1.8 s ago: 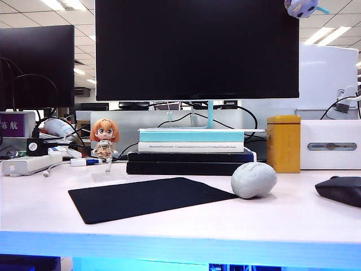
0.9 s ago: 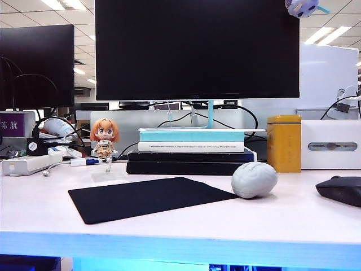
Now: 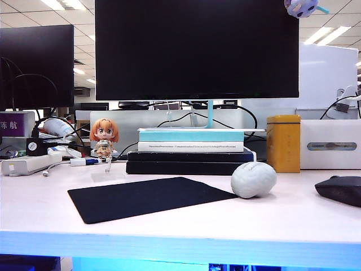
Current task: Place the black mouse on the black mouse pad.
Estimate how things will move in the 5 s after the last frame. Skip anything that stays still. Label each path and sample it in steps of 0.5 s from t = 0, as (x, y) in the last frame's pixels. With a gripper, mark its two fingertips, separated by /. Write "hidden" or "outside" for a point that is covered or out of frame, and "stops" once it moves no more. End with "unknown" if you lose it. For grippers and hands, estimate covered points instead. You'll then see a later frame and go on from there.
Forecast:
black computer mouse: (347, 191) (347, 191) (347, 191) (347, 191) (347, 191) (347, 191) (347, 191) (347, 191) (348, 190) (349, 189) (334, 145)
robot's right gripper: outside (344, 23)/(345, 23) (347, 100)/(348, 100) (332, 150)/outside (339, 175)/outside (337, 202)/outside (334, 203)/outside (331, 201)/outside (332, 202)/outside (338, 202)/outside (330, 167)/(354, 166)

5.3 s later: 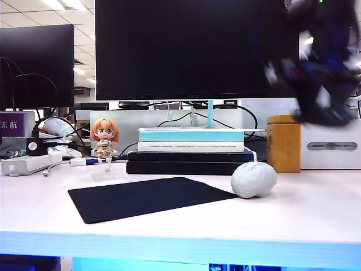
black computer mouse: (324, 116) (249, 86) (187, 113) (163, 155) (155, 175) (148, 182) (144, 185) stops
robot's right gripper: (307, 126)/(329, 126) (231, 79)/(251, 81) (169, 116)/(191, 119) (140, 163)/(164, 164) (134, 182)/(159, 181) (116, 183)/(156, 185) (120, 145)/(157, 148) (170, 16)/(170, 16) outside outside outside

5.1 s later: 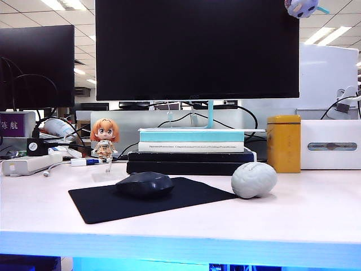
robot's right gripper: outside (273, 51)/(273, 51) (297, 165)/(297, 165) (305, 183)/(305, 183) (314, 147)/(315, 147) outside outside outside outside stops

